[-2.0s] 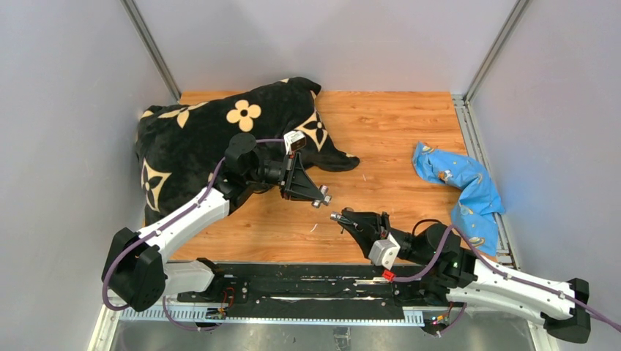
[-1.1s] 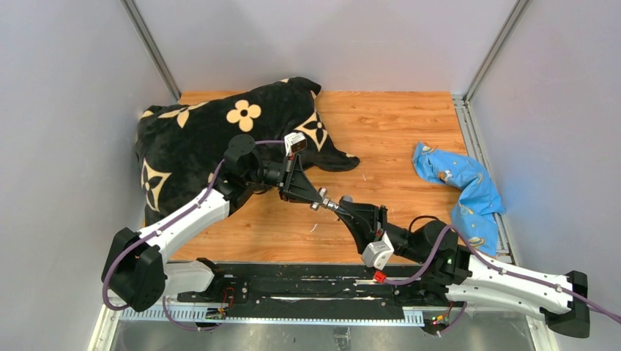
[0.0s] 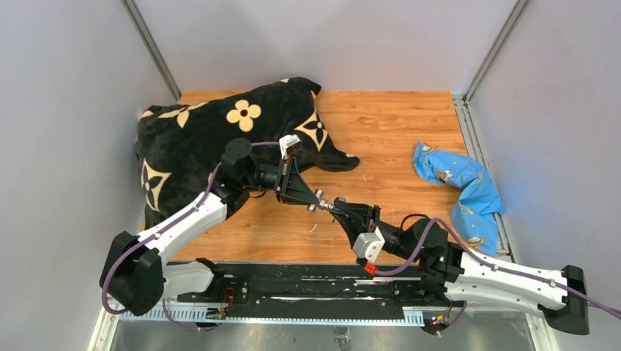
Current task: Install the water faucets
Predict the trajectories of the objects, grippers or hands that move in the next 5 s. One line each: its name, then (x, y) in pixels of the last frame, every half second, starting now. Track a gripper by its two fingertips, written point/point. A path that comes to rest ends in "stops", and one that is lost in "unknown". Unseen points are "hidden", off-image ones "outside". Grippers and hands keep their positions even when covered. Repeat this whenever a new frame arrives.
metal tee pipe fitting: (316, 201) (316, 202) (315, 201) (313, 200) (312, 197) (310, 191) (311, 184) (311, 180) (313, 171) stops
chrome faucet: (336, 208) (335, 211) (334, 213) (332, 213) (329, 211) (326, 206) (328, 196) (331, 192) (332, 186) stops
robot's left gripper: (319, 204)/(319, 202) (319, 205)/(319, 203) (318, 205)/(318, 204) (316, 202)/(316, 202) (314, 197)/(314, 197) (312, 190)/(312, 192) (313, 185)/(314, 186) (314, 180)/(314, 182) (319, 184)/(319, 188) (318, 186)/(320, 195) (317, 172)/(319, 183)
robot's right gripper: (329, 208)/(331, 203) (329, 211)/(331, 205) (327, 213)/(329, 207) (324, 212)/(327, 206) (322, 205)/(323, 201) (319, 201)/(319, 199) (323, 191)/(322, 193) (325, 183)/(323, 186) (326, 177)/(324, 181) stops

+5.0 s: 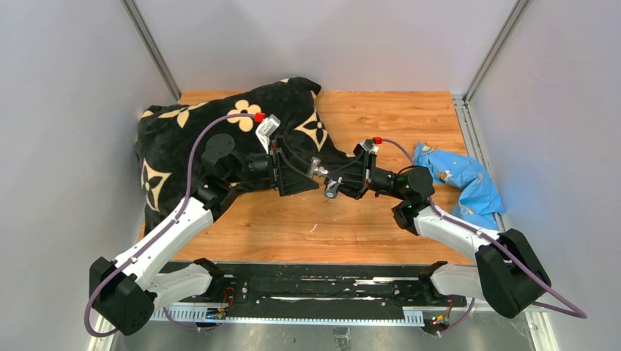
robot's right gripper: (327, 176)/(325, 180) (327, 176)/(325, 180) (327, 175)/(325, 179) (333, 173)/(324, 186) (339, 181)/(330, 198) (352, 182)/(350, 191) (375, 202)/(388, 188) (357, 194)/(369, 171) (337, 194)/(345, 168) (331, 187)/(338, 168) (328, 184)/(329, 179)

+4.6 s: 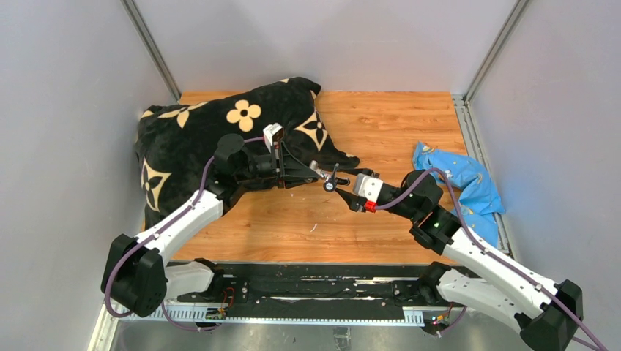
metal tee pipe fitting: (313, 170) (311, 168) (308, 167) (304, 171) (307, 171) (312, 178) (312, 178) (312, 180) (311, 181) stops
chrome faucet: (333, 179) (330, 175) (328, 170) (326, 175) (328, 177) (331, 185) (332, 186) (331, 188) (329, 191) (323, 197) (321, 200)
robot's left gripper: (317, 177)/(317, 174) (315, 179)/(315, 176) (311, 175)/(311, 173) (307, 178)/(307, 178) (311, 178)/(311, 177) (314, 186)/(314, 183) (315, 186)/(315, 183) (314, 187)/(315, 184) (314, 188)/(314, 185) (312, 189)/(312, 187) (308, 189)/(308, 189)
robot's right gripper: (330, 185)/(335, 169) (327, 185)/(328, 180) (324, 180)/(325, 178) (328, 172)/(324, 183) (358, 192)/(364, 185) (354, 208)/(368, 182) (336, 207)/(347, 181) (327, 197)/(333, 180) (324, 189)/(327, 184) (321, 193)/(324, 189) (316, 194)/(316, 195)

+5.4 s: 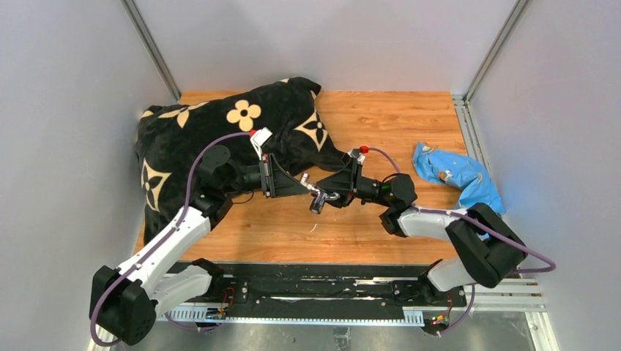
metal tee pipe fitting: (305, 182) (304, 182) (304, 186) (305, 189) (306, 190) (307, 190) (307, 190) (302, 185) (297, 180) (296, 176) (293, 175)
chrome faucet: (321, 198) (322, 196) (322, 199) (322, 201) (323, 203) (323, 203) (324, 199) (322, 192) (319, 185) (318, 178) (314, 175)
robot's left gripper: (307, 189)/(308, 189) (308, 188)/(308, 188) (307, 194)/(308, 191) (308, 197)/(310, 194) (309, 197)/(310, 194) (308, 197)/(309, 193) (307, 196)/(308, 193) (305, 191)/(305, 190) (301, 185)/(301, 184) (301, 180)/(301, 178) (296, 183)/(296, 179)
robot's right gripper: (316, 183)/(312, 192) (339, 173)/(330, 186) (367, 174)/(380, 170) (342, 217)/(354, 194) (324, 211)/(333, 188) (320, 199)/(322, 196) (319, 206)/(321, 202) (320, 198)/(321, 197) (328, 191)/(338, 195) (346, 193)/(366, 178) (320, 209)/(337, 180)

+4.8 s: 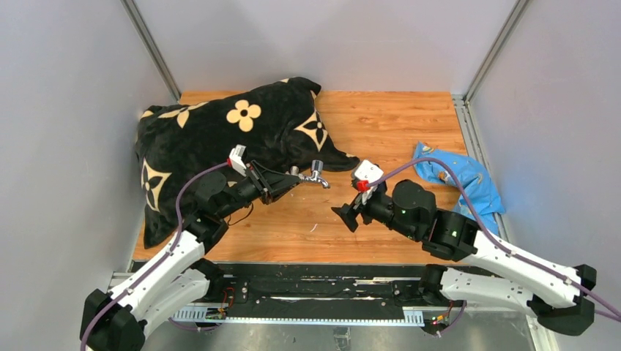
metal tee pipe fitting: (294, 175) (292, 175) (291, 175) (287, 175) (288, 178) (294, 182) (299, 186) (306, 188) (313, 187) (317, 187) (319, 187)
chrome faucet: (315, 175) (312, 175) (310, 176) (307, 176) (307, 180) (312, 185) (318, 190) (325, 194) (332, 196) (336, 198) (337, 198)
robot's left gripper: (298, 180)/(298, 177) (295, 181)/(296, 177) (294, 180)/(295, 176) (291, 180)/(293, 177) (292, 184)/(294, 181) (294, 184)/(297, 181) (305, 195)/(307, 193) (308, 196)/(309, 195) (315, 194)/(317, 193) stops
robot's right gripper: (333, 205)/(351, 180) (308, 204)/(324, 177) (306, 187)/(317, 173) (310, 184)/(317, 172) (308, 182)/(313, 175) (311, 183)/(313, 178) (319, 199)/(321, 194) (318, 212)/(323, 201) (340, 222)/(346, 198) (333, 215)/(341, 190) (328, 203)/(335, 188)

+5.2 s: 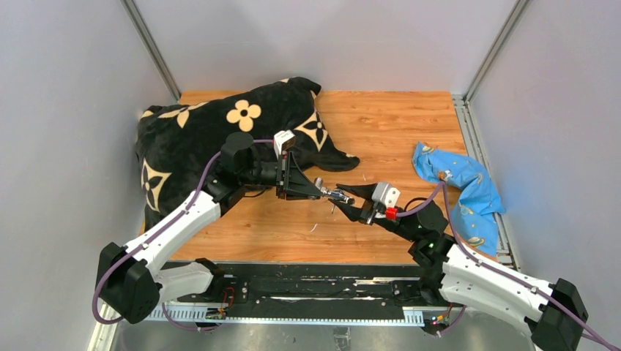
metal tee pipe fitting: (319, 186) (319, 180) (318, 184) (313, 182) (312, 185) (310, 186) (311, 184) (314, 180) (317, 176) (320, 167) (322, 162)
chrome faucet: (338, 197) (334, 197) (334, 199) (332, 193) (330, 197) (327, 199) (327, 197) (330, 193) (334, 189) (337, 177) (338, 170)
robot's left gripper: (320, 196)/(321, 193) (321, 189)/(322, 187) (320, 193)/(321, 192) (316, 189)/(317, 188) (316, 192)/(317, 190) (313, 197)/(315, 195) (311, 188)/(312, 189) (311, 185)/(313, 187) (317, 177)/(318, 177) (323, 173)/(323, 170) (323, 168)/(323, 165)
robot's right gripper: (329, 197)/(334, 186) (329, 193)/(332, 189) (331, 198)/(331, 200) (343, 193)/(340, 202) (333, 195)/(336, 204) (321, 195)/(321, 198) (319, 189)/(317, 193) (324, 188)/(317, 204) (361, 159)/(362, 172) (373, 180)/(391, 169) (345, 196)/(359, 171)

